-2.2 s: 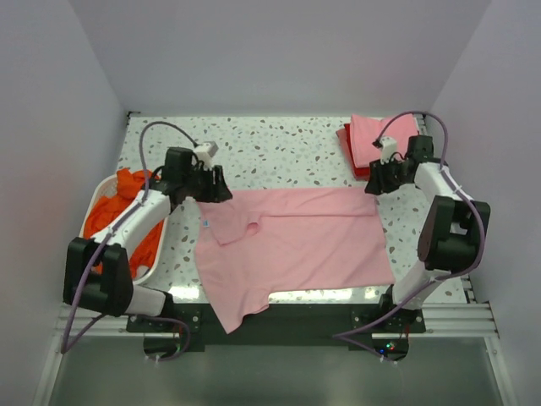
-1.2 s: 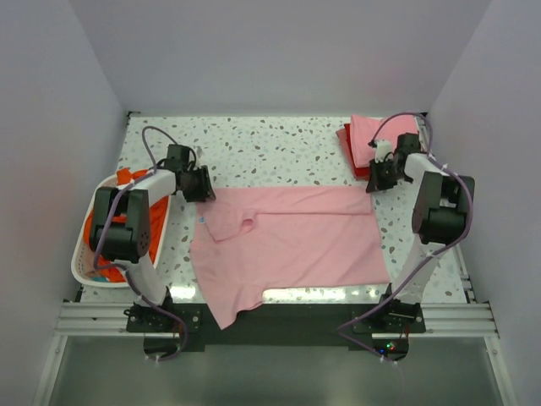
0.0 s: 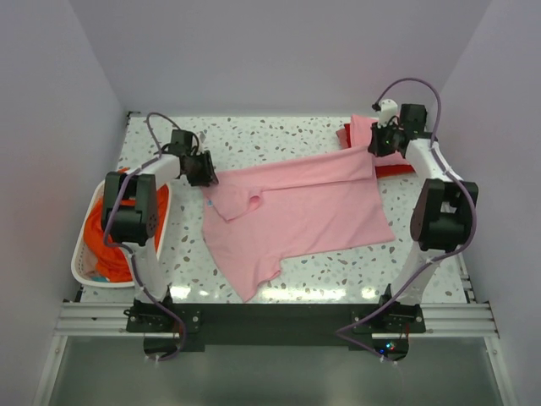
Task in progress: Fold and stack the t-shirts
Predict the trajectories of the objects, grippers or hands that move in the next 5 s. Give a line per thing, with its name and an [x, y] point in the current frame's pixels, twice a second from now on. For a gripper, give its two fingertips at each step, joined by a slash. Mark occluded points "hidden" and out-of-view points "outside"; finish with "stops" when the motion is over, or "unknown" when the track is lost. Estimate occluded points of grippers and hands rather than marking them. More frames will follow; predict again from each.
robot's left gripper: [209, 183]/[217, 181] [206, 175]/[221, 172] [234, 189]/[248, 193] [236, 295]/[248, 304] [240, 292]/[250, 299] [244, 294]/[244, 294] [250, 288]/[250, 288] [253, 286]/[253, 286] [251, 275]/[251, 275] stops
robot's right gripper: [370, 149]/[370, 149] [370, 144]/[377, 143] [348, 214]/[349, 201] [348, 241]/[348, 229] [349, 240]/[350, 228] [354, 241]/[356, 229] [379, 239]/[381, 228] [384, 238]/[385, 232] [383, 239]/[384, 233] [383, 240]/[384, 234] [382, 246]/[382, 241]

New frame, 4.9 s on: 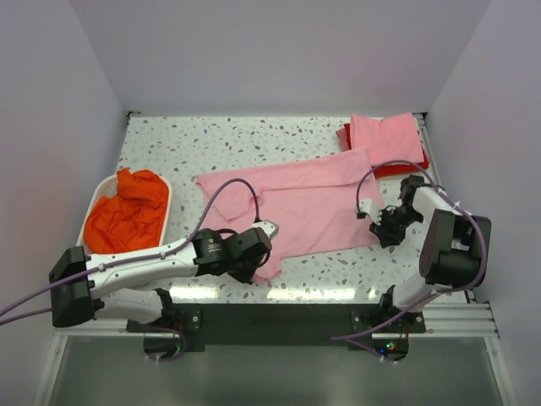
pink t-shirt: [288, 211] [288, 211] [290, 209] [291, 208] [291, 208] [293, 206] [293, 206] [294, 203] [294, 201] [293, 198] [293, 196]
robot's left gripper: [251, 275]/[251, 275] [249, 271]/[249, 271] [246, 246]/[246, 246] [248, 245]/[248, 245] [246, 243]/[246, 243] [243, 224]/[243, 224] [245, 224]/[245, 224] [245, 223]/[245, 223] [242, 205]/[242, 205] [233, 187]/[233, 187] [234, 180]/[234, 180]
robot's right gripper: [382, 246]/[382, 241] [382, 241]/[382, 241] [381, 224]/[382, 223] [383, 246]/[384, 241] [384, 240]/[384, 240] [385, 221]/[386, 220] [384, 244]/[385, 241] [384, 233]/[384, 233] [382, 218]/[382, 217] [378, 204]/[378, 204] [371, 194]/[371, 194]

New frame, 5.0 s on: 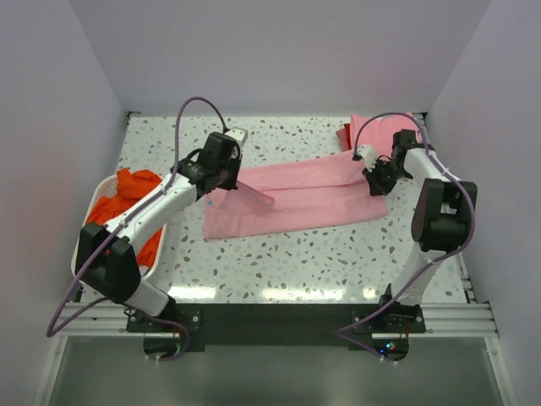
pink t-shirt: [292, 196] [292, 195] [292, 194] [291, 194] [290, 195] [290, 195] [290, 194] [288, 196] [279, 225] [267, 230] [267, 230]
robot's left gripper: [233, 180]/[233, 180] [229, 179]/[229, 179] [231, 173]/[231, 173] [225, 172]/[232, 174] [209, 178]/[226, 180] [205, 237]/[221, 229] [204, 235]/[209, 231] [203, 210]/[203, 210] [204, 177]/[204, 177] [181, 150]/[194, 145] [175, 172]/[191, 170]
robot's right gripper: [371, 194]/[371, 194] [369, 189]/[369, 189] [369, 189]/[369, 189] [368, 189]/[371, 185] [344, 218]/[347, 206] [314, 230]/[315, 215] [316, 224]/[318, 211] [315, 222]/[315, 222] [268, 265]/[267, 261] [269, 197]/[276, 183] [247, 170]/[260, 165]

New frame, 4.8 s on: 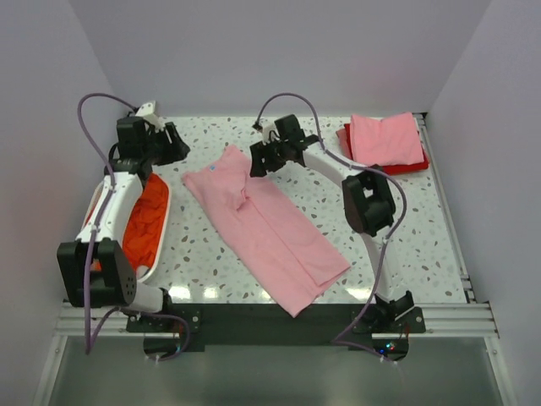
pink t-shirt: [267, 230] [267, 230] [270, 219] [275, 216] stops
robot's left gripper: [173, 152]/[189, 148] [177, 182]/[194, 180] [182, 185]/[197, 183] [218, 159]/[223, 158] [236, 153]/[239, 152] [230, 156]/[232, 154] [204, 127]/[221, 127] [267, 231]/[278, 250] [263, 275]/[274, 295] [264, 280]/[275, 300] [271, 287]/[273, 291]
robot's right gripper: [251, 175]/[262, 169] [243, 166]/[255, 162] [259, 155]/[259, 155] [286, 153]/[292, 151] [256, 159]/[257, 158] [262, 173]/[263, 173] [276, 175]/[282, 162] [334, 271]/[323, 242] [338, 279]/[325, 253] [337, 280]/[325, 256] [335, 284]/[323, 264]

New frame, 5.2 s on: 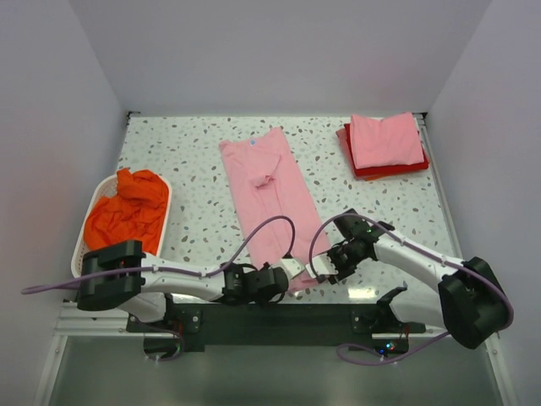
pink t-shirt: [276, 214] [275, 213] [272, 203] [271, 190] [270, 185] [270, 184] [267, 181] [266, 180] [269, 185] [292, 226] [290, 212]
robot's left gripper: [269, 289]/[271, 292] [269, 291]/[270, 293] [265, 265]/[266, 267] [245, 212]/[247, 212] [240, 193]/[248, 195] [219, 152]/[243, 163] [251, 218]/[258, 243] [250, 212]/[256, 235] [253, 222]/[254, 224] [273, 278]/[272, 279] [269, 224]/[269, 226]
robot's right gripper: [331, 276]/[325, 266] [329, 272]/[328, 271] [317, 248]/[317, 248] [298, 194]/[298, 194] [294, 178]/[294, 176] [301, 171]/[308, 157] [311, 225]/[307, 203] [309, 220]/[306, 205] [307, 213]/[307, 213] [335, 262]/[335, 261] [319, 204]/[319, 204]

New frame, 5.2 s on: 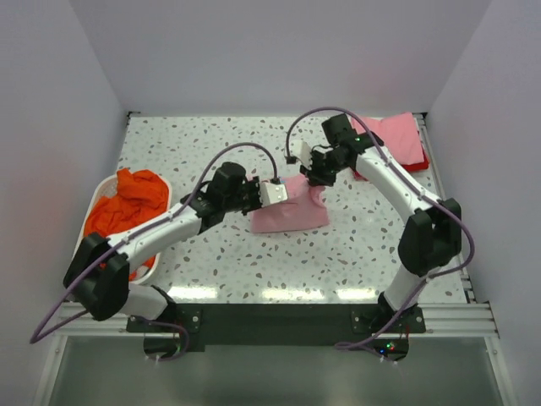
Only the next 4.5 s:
pink t-shirt: [289, 206] [284, 191] [286, 169] [286, 169] [285, 171] [285, 173] [286, 175] [287, 177] [289, 177] [292, 175]
robot's left gripper: [265, 195]/[265, 196] [252, 175]/[252, 176] [241, 136]/[260, 147] [245, 117]/[259, 122] [261, 158]/[265, 159] [245, 164]/[252, 164] [270, 170]/[277, 171] [266, 199]/[271, 200] [266, 202]/[271, 202] [249, 199]/[263, 200]
robot's right gripper: [311, 184]/[311, 184] [309, 162]/[309, 162] [302, 139]/[318, 127] [295, 145]/[299, 141] [280, 177]/[281, 176] [286, 184]/[291, 181] [304, 161]/[321, 155] [299, 161]/[316, 159] [295, 171]/[296, 171] [305, 162]/[306, 162]

